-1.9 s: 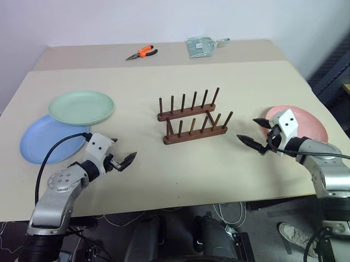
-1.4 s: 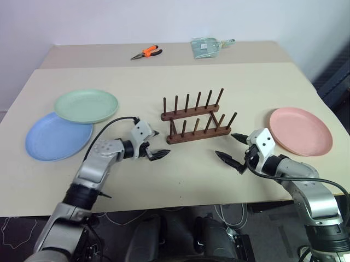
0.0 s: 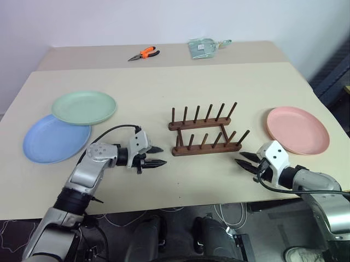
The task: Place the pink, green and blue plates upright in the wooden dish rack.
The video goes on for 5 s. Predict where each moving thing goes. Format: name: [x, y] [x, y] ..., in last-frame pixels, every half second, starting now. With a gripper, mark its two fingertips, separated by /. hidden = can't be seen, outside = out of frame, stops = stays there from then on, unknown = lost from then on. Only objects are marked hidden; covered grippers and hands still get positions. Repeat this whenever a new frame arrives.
wooden dish rack: [207, 132] [207, 120] [205, 110] [205, 109] stops
pink plate: [298, 130] [299, 131] [299, 131] [299, 128] [295, 107] [280, 96] [257, 91] [239, 90] [242, 91] [246, 91] [243, 91]
green plate: [84, 108] [86, 107] [86, 107] [87, 107] [86, 107] [86, 107] [86, 107] [86, 106] [89, 104] [91, 102] [116, 89]
blue plate: [57, 137] [60, 136] [60, 136] [60, 136] [59, 137] [58, 137] [59, 136] [60, 136] [62, 133] [64, 130] [60, 131]
left gripper: [164, 151]/[167, 162] [175, 144]/[178, 149] [179, 135]/[183, 139] [181, 141]/[185, 146] [185, 141]/[189, 147] [186, 140]/[190, 146] [185, 137]/[189, 143] [184, 135]/[189, 141] [133, 124]/[138, 125] [82, 113]/[87, 109] [93, 96]/[95, 92]
right gripper: [239, 153]/[234, 159] [229, 141]/[227, 143] [239, 128]/[232, 136] [274, 122]/[258, 135] [272, 113]/[265, 118] [266, 99]/[262, 101] [255, 81]/[252, 83] [246, 66]/[243, 67] [213, 85]/[209, 100] [181, 104]/[175, 134] [173, 100]/[167, 132]

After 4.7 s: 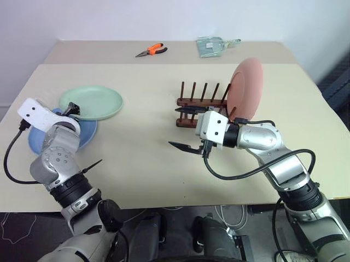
wooden dish rack: [209, 109] [206, 109] [203, 109] [201, 109] [205, 109] [201, 109] [200, 109] [201, 109] [204, 110] [204, 110] [198, 109]
pink plate: [245, 91] [241, 90] [237, 90] [235, 89] [240, 91] [235, 91] [235, 92] [236, 92] [237, 93] [237, 93] [231, 92]
green plate: [91, 103] [133, 80] [169, 62] [173, 70] [195, 40] [208, 68] [208, 84] [208, 89] [211, 90] [211, 90] [205, 89]
blue plate: [63, 130] [59, 132] [54, 135] [52, 136] [57, 133] [54, 135] [54, 136] [54, 136] [58, 134] [57, 134] [126, 79]
left gripper: [73, 111]/[75, 106] [106, 86]/[109, 82] [135, 65]/[137, 62] [108, 46]/[123, 40] [109, 98]/[127, 102] [150, 120]/[164, 129] [155, 123]/[169, 134] [127, 125]/[143, 133] [19, 144]/[28, 136] [32, 155]/[35, 152] [91, 76]/[94, 74]
right gripper: [174, 110]/[168, 142] [172, 94]/[166, 125] [171, 87]/[169, 108] [175, 98]/[175, 104] [193, 65]/[188, 68] [205, 77]/[200, 79] [213, 71]/[200, 80] [210, 60]/[190, 81] [149, 96]/[146, 131] [151, 99]/[147, 133] [145, 98]/[144, 130]

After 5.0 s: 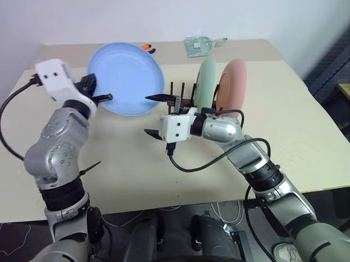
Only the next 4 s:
blue plate: [126, 79] [141, 72] [150, 66] [163, 56] [176, 75] [180, 88] [182, 89] stops
left gripper: [91, 76]/[94, 74] [65, 74]/[76, 69] [22, 76]/[44, 67] [98, 117]/[119, 120] [116, 118]/[136, 124] [132, 124]/[150, 132] [136, 124]/[154, 133] [133, 123]/[150, 132] [110, 130]/[128, 138]
right gripper: [145, 98]/[144, 130] [146, 96]/[145, 116] [148, 95]/[147, 102] [161, 66]/[155, 68] [174, 73]/[168, 74] [185, 69]/[160, 70] [192, 45]/[167, 67] [247, 37]/[219, 60] [270, 117]/[250, 129]

